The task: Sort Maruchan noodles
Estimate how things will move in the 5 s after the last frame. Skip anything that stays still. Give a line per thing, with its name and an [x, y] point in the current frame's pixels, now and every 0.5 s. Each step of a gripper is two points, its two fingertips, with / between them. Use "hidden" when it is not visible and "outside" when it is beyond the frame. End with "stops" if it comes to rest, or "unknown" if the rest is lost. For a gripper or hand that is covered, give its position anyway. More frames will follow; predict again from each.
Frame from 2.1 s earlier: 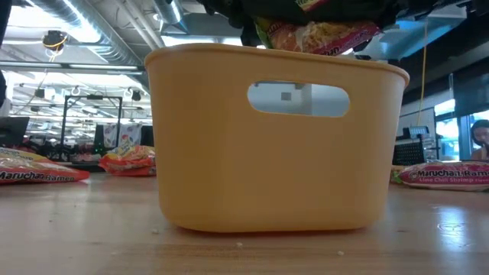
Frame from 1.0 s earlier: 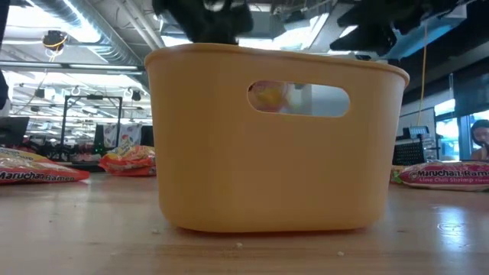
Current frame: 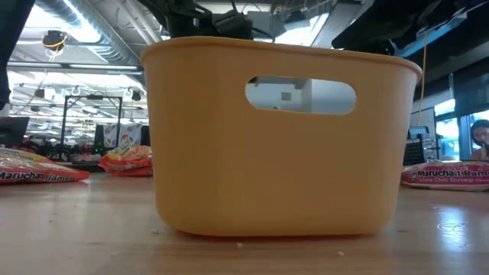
left gripper: [252, 134]/[229, 130] [252, 141]/[229, 137] [256, 149]/[233, 145] [256, 149]/[233, 145] [241, 103]/[218, 99] [233, 76]/[214, 73] [222, 73]/[205, 69] [195, 84]/[176, 84] [206, 134]/[187, 134] [210, 141]/[191, 141] [210, 141]/[191, 141]
right gripper: [332, 44]/[329, 61] [332, 44]/[329, 61] [327, 50]/[329, 64] [324, 53]/[327, 65] [322, 55]/[327, 67] [321, 56]/[325, 69] [321, 69]/[313, 87] [258, 107]/[271, 113] [248, 145]/[267, 149] [244, 149]/[264, 153] [244, 149]/[264, 153]

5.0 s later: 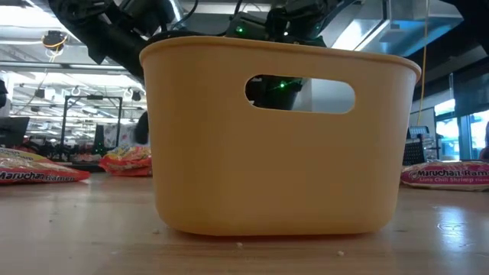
left gripper: [210, 141]/[191, 141] [210, 141]/[189, 141] [210, 141]/[188, 141] [206, 141]/[181, 141] [200, 141]/[173, 141] [195, 141]/[164, 145] [202, 145]/[157, 153] [202, 149]/[157, 153] stops
right gripper: [244, 149]/[264, 153] [241, 147]/[260, 151] [238, 145]/[257, 149] [234, 144]/[253, 147] [230, 142]/[249, 146] [225, 141]/[244, 145] [225, 145]/[244, 149] [225, 149]/[244, 153] stops

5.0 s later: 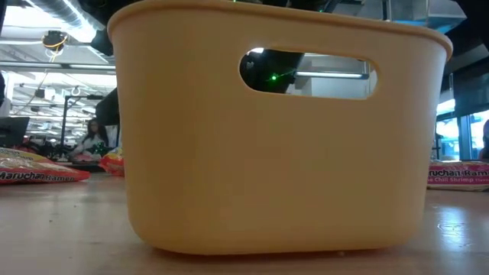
right gripper: [225, 151]/[244, 155] [241, 145]/[260, 149] [236, 150]/[255, 153] [232, 154]/[251, 158] [231, 154]/[250, 158] [236, 148]/[255, 152] [241, 141]/[260, 145] [238, 147]/[257, 151] [234, 153]/[253, 157] stops

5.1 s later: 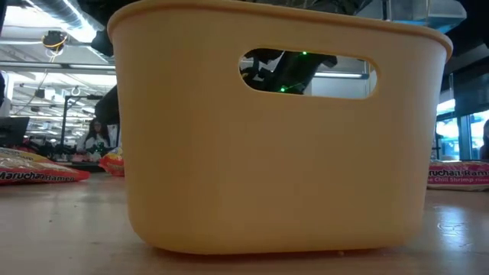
orange plastic basket: [276, 128] [276, 128] [260, 129] [237, 130] stops
left gripper: [206, 149]/[160, 153] [209, 149]/[165, 153] [214, 149]/[172, 153] outside outside outside outside outside outside outside outside
right gripper: [233, 157]/[252, 160] [238, 154]/[257, 157] [244, 149]/[264, 153] outside outside outside outside outside outside outside outside

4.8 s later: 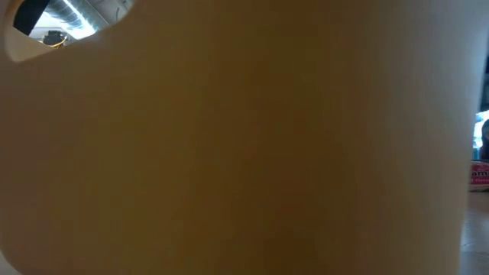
pink Maruchan ramen packet: [448, 176] [448, 176] [448, 176] [448, 176] [448, 176] [448, 176] [448, 176] [440, 174] stops

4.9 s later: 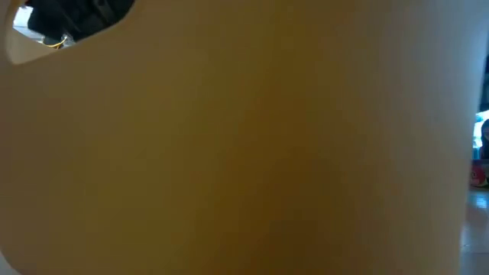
pink Maruchan ramen packet: [439, 174] [436, 163] hidden hidden hidden hidden hidden hidden hidden hidden hidden

